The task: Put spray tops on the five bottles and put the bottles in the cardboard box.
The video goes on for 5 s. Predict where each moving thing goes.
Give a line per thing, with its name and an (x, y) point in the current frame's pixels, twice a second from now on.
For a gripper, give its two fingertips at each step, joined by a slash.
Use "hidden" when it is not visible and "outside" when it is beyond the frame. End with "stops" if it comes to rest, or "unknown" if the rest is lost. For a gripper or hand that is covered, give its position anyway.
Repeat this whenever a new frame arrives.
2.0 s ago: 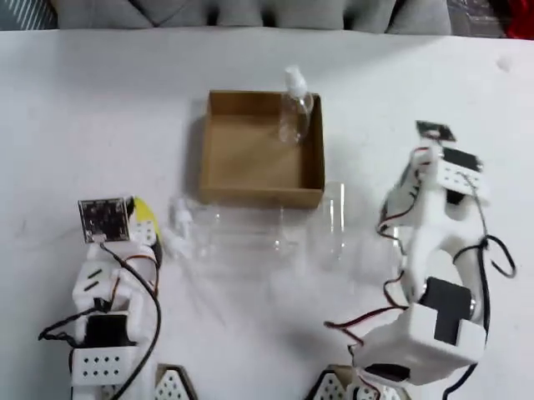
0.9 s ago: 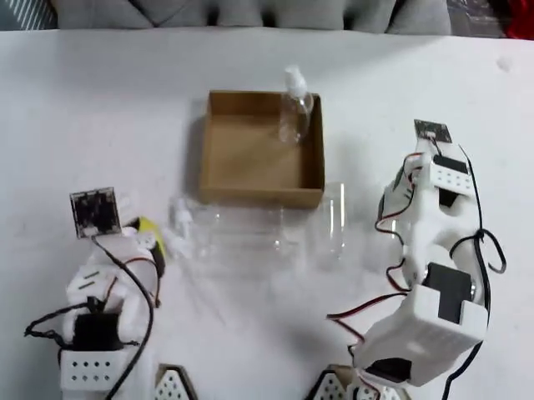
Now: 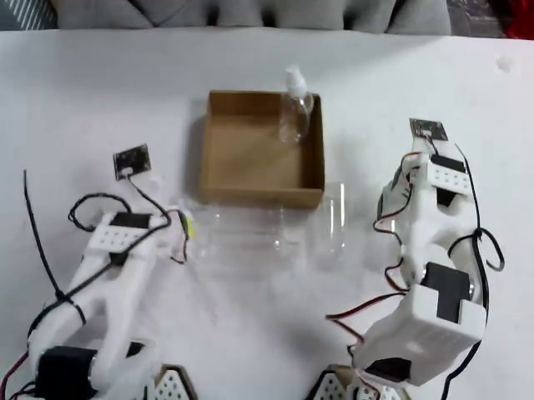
clear plastic bottle: (382, 233) (382, 233) (382, 233) (382, 233) (382, 233) (382, 233) (382, 233) (382, 233) (384, 231) (387, 213) (345, 209)
white spray top: (178, 251) (176, 251) (171, 251) (165, 251) (159, 250) (155, 250) (155, 250) (155, 250) (155, 250) (155, 250) hidden
left gripper: (165, 234)/(189, 226) (164, 240)/(188, 232) (162, 243)/(184, 237) (157, 242)/(179, 236) (151, 241)/(173, 234) (148, 240)/(169, 233) (148, 239)/(168, 233) (149, 238)/(166, 233) (149, 238)/(166, 233) (149, 238)/(166, 233) (136, 233)/(153, 227)
right gripper: (378, 217)/(406, 222) (378, 217)/(406, 222) (378, 217)/(406, 222) (377, 216)/(405, 221) (375, 214)/(404, 219) (375, 215)/(405, 220) (377, 214)/(406, 218) (379, 208)/(406, 213) (382, 210)/(408, 217) (375, 185)/(407, 189) (327, 189)/(361, 184)

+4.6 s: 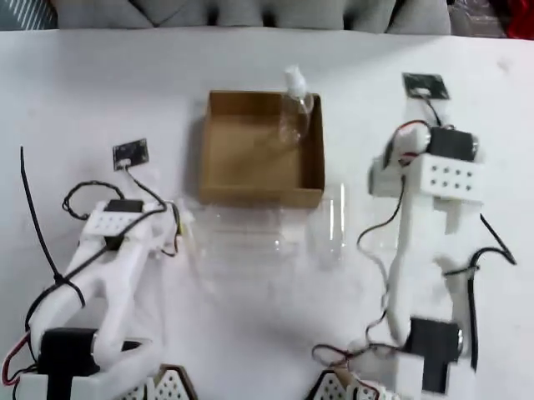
clear plastic bottle: (387, 208) (334, 210) (281, 211) (228, 228) (220, 233) (219, 234) (203, 253) (200, 256) stops
white spray top: (155, 250) hidden hidden hidden hidden (40, 112) (54, 151) (56, 162) (81, 165) (119, 168) (141, 171)
left gripper: (149, 238)/(166, 233) (133, 231)/(150, 225) (117, 224)/(133, 217) (84, 191)/(98, 179) (63, 133)/(80, 124) (30, 109)/(47, 97) (38, 145)/(50, 129) (37, 158)/(48, 139) (63, 161)/(76, 141) (103, 162)/(121, 146) (126, 162)/(147, 150)
right gripper: (373, 179)/(406, 182) (316, 192)/(350, 185) (258, 204)/(293, 187) (206, 233)/(243, 208) (197, 238)/(231, 209) (194, 239)/(228, 211) (179, 261)/(210, 229) (175, 265)/(205, 232) stops

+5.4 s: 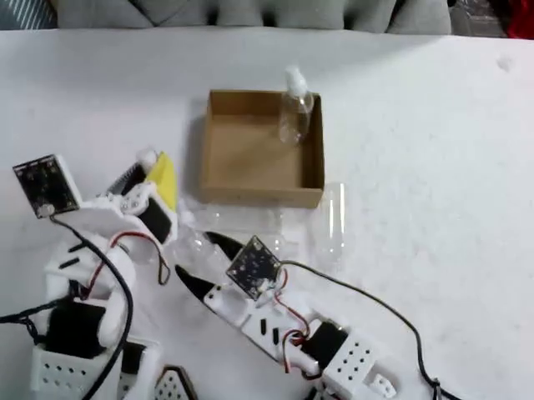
clear plastic bottle: (199, 256) (200, 257) (207, 253) (214, 247) (221, 239) (228, 231) (229, 229) (226, 232) (258, 196) (281, 171) (286, 166)
white spray top: (156, 173) (175, 212) (180, 217) (188, 209) (199, 197) (210, 185) (215, 182) (216, 186) (259, 146) (312, 121) (340, 118)
left gripper: (140, 162)/(164, 152) (142, 162)/(181, 153) (136, 162)/(177, 151) (141, 162)/(176, 152) (156, 163)/(180, 156) (170, 164)/(184, 161) (182, 166)/(191, 165) (191, 170)/(199, 168) (199, 180)/(205, 179) (212, 194)/(217, 196) (259, 230)/(262, 236)
right gripper: (175, 265)/(204, 232) (175, 265)/(204, 232) (181, 258)/(211, 226) (188, 248)/(219, 219) (195, 238)/(228, 211) (202, 228)/(237, 204) (203, 226)/(240, 203) (201, 229)/(239, 207) (235, 187)/(277, 175) (269, 157)/(309, 160) (284, 145)/(319, 153)

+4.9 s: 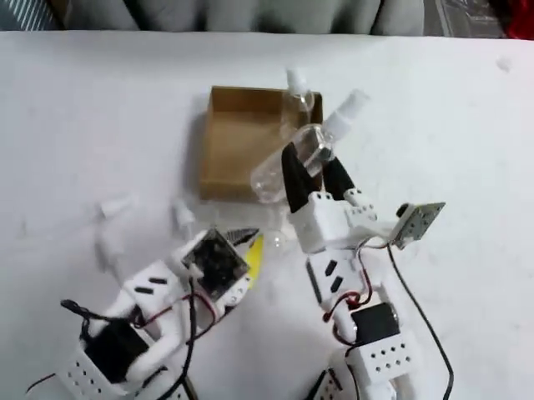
clear plastic bottle: (292, 163) (261, 176) (259, 189) (293, 174) (274, 181) (261, 197) (269, 201) (274, 188) (287, 177) (297, 166) (300, 155)
white spray top: (345, 116) (316, 125) (310, 142) (352, 133) (327, 135) (294, 148) (306, 173) (315, 172) (322, 153) (325, 135) (320, 121)
left gripper: (259, 230)/(262, 235) (259, 229)/(264, 238) (255, 217)/(259, 223) (252, 214)/(256, 218) (259, 225)/(267, 235) (263, 229)/(273, 244) (262, 228)/(269, 239) (255, 220)/(259, 226) (202, 219)/(207, 222) (162, 219)/(170, 220) (160, 218)/(168, 219)
right gripper: (290, 143)/(325, 151) (260, 154)/(291, 163) (256, 169)/(288, 177) (292, 153)/(322, 162) (270, 162)/(302, 167) (248, 183)/(288, 182) (256, 195)/(306, 195) (263, 184)/(314, 187) (277, 167)/(320, 170) (287, 151)/(323, 155) (288, 141)/(321, 144)

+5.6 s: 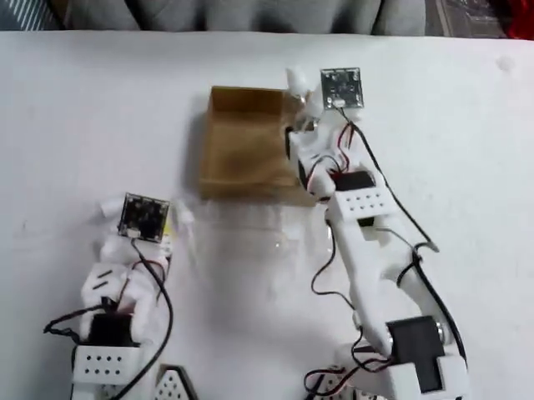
clear plastic bottle: (304, 142) (303, 142) (302, 144) (301, 150) (301, 150) (301, 151) (301, 151) (301, 151) (302, 154) stops
white spray top: (315, 103) (311, 105) (310, 108) (310, 114) (310, 114) (310, 115) (310, 115) (310, 115) hidden hidden hidden
right gripper: (289, 127)/(320, 130) (288, 129)/(318, 131) (287, 132)/(318, 134) (286, 139)/(317, 140) (286, 139)/(317, 140) (286, 139)/(317, 140) (285, 139)/(317, 140) (286, 140)/(318, 141) (285, 146)/(320, 144) (277, 149)/(321, 144) (282, 159)/(326, 154)

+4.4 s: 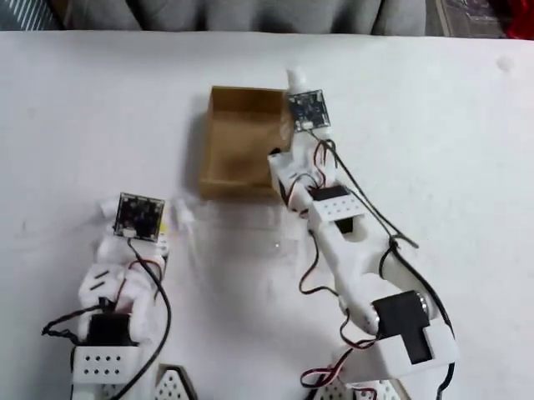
clear plastic bottle: (329, 225) (329, 225) (329, 225) (329, 225) (329, 225) (329, 225) (351, 223) (383, 226) (380, 252) (375, 274) (376, 273)
right gripper: (276, 148)/(320, 143) (278, 150)/(323, 145) (298, 194)/(341, 188) (316, 229)/(356, 222) (323, 226)/(363, 222) (320, 226)/(357, 224) (339, 226)/(371, 225) (374, 236)/(401, 228) (375, 264)/(392, 242) (375, 283)/(386, 257) (383, 284)/(399, 261)

